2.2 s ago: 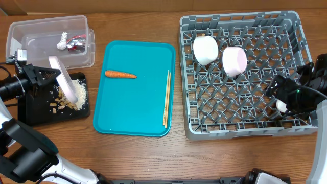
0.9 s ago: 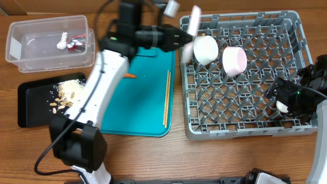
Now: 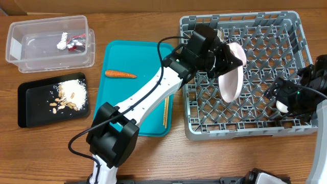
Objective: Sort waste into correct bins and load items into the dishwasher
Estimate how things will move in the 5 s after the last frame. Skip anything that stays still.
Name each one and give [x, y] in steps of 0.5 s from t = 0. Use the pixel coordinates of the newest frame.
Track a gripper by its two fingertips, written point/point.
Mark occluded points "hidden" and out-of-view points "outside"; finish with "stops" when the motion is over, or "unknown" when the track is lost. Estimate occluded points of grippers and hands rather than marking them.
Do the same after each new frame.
pale pink plate: [231, 78] [219, 86] [212, 87] stops
robot's left gripper: [241, 63]/[241, 63] [210, 70]/[216, 65] [159, 75]/[180, 64] [70, 100]/[92, 82] [62, 104]/[84, 84] [64, 103]/[85, 83] [64, 103]/[85, 83] [64, 102]/[86, 83] [67, 101]/[89, 82] stops
robot's right gripper: [265, 94]/[290, 109] [265, 94]/[290, 109] [265, 94]/[290, 109] [206, 84]/[232, 88] [153, 101]/[177, 101] [146, 104]/[167, 105] [147, 106]/[167, 107] [145, 101]/[164, 101] [143, 91]/[164, 93] [143, 96]/[163, 102] [142, 100]/[162, 105]

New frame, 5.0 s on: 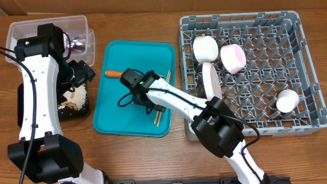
wooden chopstick: [162, 97] [161, 97] [159, 97] [165, 90] [196, 71] [238, 63] [258, 72] [260, 73] [261, 78] stops
robot's right gripper: [142, 100]/[162, 105] [151, 103]/[163, 105] [158, 105]/[160, 105] [164, 106]/[164, 106] [192, 83]/[192, 83] [251, 69]/[251, 69] [259, 82]/[260, 82] [262, 81]/[262, 81] [254, 86]/[270, 83] [213, 72]/[230, 69] [157, 96]/[180, 86]

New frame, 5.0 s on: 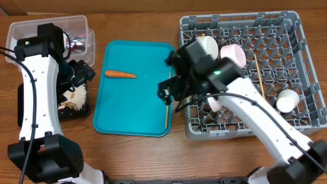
wooden chopstick: [168, 100] [168, 100] [167, 101] [163, 102] [160, 103] [165, 94] [180, 70] [206, 73] [232, 77] [252, 80] [252, 80]
robot's right gripper: [157, 96]/[180, 86] [154, 99]/[174, 95] [152, 102]/[171, 100] [152, 106]/[167, 105] [158, 106]/[162, 106] [163, 108]/[163, 108] [177, 69]/[177, 69] [262, 52]/[263, 52] [265, 70]/[265, 70] [257, 74]/[269, 73] [230, 63]/[245, 59]

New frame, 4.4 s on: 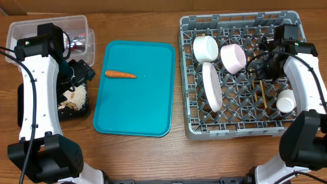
orange carrot: [121, 75] [121, 75] [121, 75] [121, 75] [120, 77] [119, 80] [115, 84] [98, 85] [67, 90] [63, 103] [60, 113]
robot's left gripper: [68, 99]/[90, 81] [69, 98]/[91, 80] [103, 81]/[125, 66] [122, 82]/[135, 63] [118, 86]/[125, 74] [117, 89]/[124, 75] [119, 86]/[121, 84] [101, 88]/[104, 86] [65, 94]/[67, 92] [58, 109]/[60, 107] [56, 119]/[65, 105]
robot's right gripper: [257, 74]/[270, 73] [238, 60]/[253, 58] [242, 69]/[259, 70] [244, 70]/[262, 72] [244, 70]/[262, 72] [244, 70]/[262, 72] [244, 70]/[262, 72] [244, 70]/[262, 72] [244, 70]/[262, 72] [244, 71]/[262, 72] [241, 71]/[264, 73]

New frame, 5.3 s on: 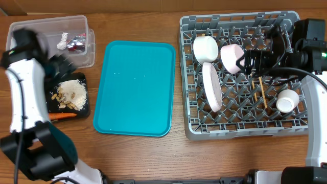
robot's left gripper: [56, 87]/[73, 72] [88, 93]/[113, 88] [82, 111]/[112, 109] [83, 111]/[112, 110] [83, 112]/[112, 110] [83, 112]/[113, 110] [83, 112]/[113, 110] [83, 112]/[113, 110] [81, 111]/[111, 109] [85, 103]/[114, 104] [90, 109]/[117, 108]
robot's right gripper: [237, 64]/[261, 66] [245, 70]/[271, 75] [250, 105]/[280, 109] [250, 107]/[280, 111] [250, 104]/[282, 102] [243, 100]/[274, 95] [233, 105]/[261, 101] stops

